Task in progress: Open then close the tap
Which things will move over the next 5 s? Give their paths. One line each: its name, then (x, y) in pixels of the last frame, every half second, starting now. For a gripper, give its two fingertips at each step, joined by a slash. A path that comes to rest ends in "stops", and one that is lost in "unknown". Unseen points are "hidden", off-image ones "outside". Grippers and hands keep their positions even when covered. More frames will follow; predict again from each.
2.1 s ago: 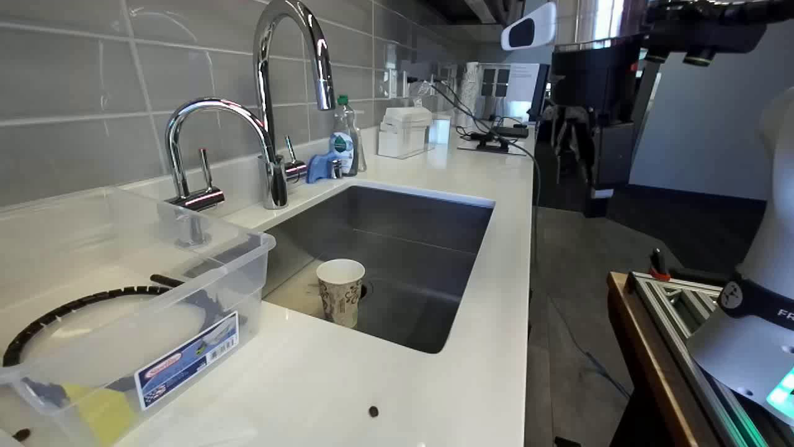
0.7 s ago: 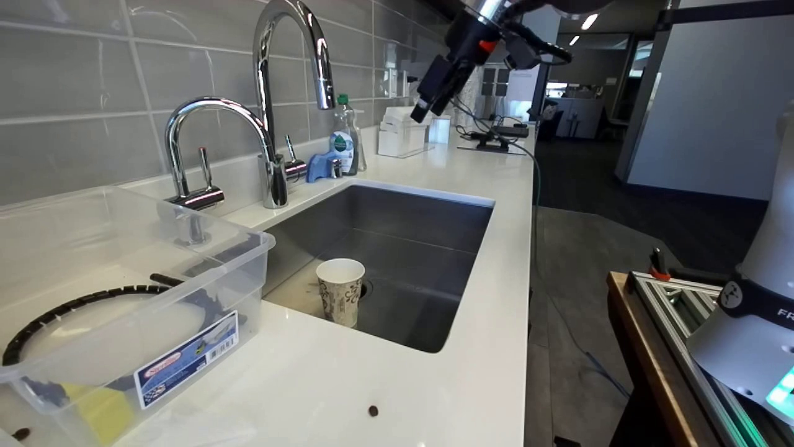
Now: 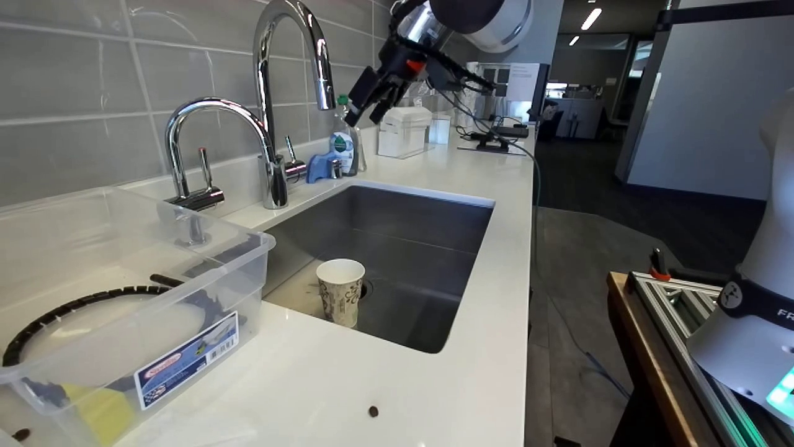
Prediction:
gripper: (372, 120)/(350, 124) (356, 107)/(333, 108) (341, 107)/(321, 106) (334, 134)/(321, 133) (309, 137)/(306, 136) (304, 133)/(303, 133) (318, 127)/(303, 122) (322, 132)/(300, 122) (315, 141)/(294, 130) (306, 143)/(285, 131) (297, 139)/(279, 129)

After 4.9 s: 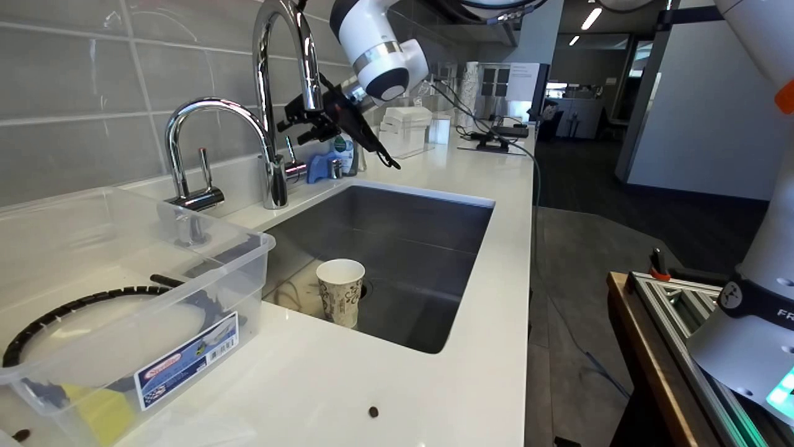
gripper: (299, 141)/(280, 129) (296, 140)/(280, 131) (291, 139)/(283, 134) (289, 140)/(282, 136) (289, 139)/(284, 137) (290, 139)/(286, 138) (295, 141)/(292, 140) (295, 141)/(291, 139) (291, 137)/(288, 135) (299, 138)/(290, 134) (323, 122)/(302, 117)

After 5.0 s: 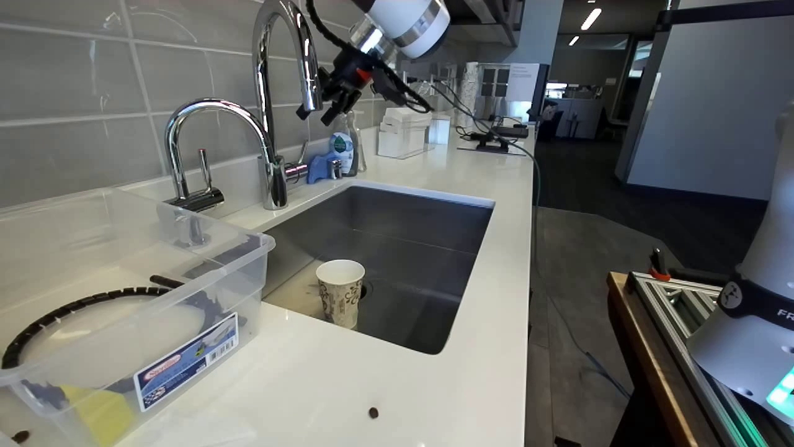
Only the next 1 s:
gripper: (323, 122)/(302, 117) (376, 97)/(364, 90) (393, 51)/(378, 34)

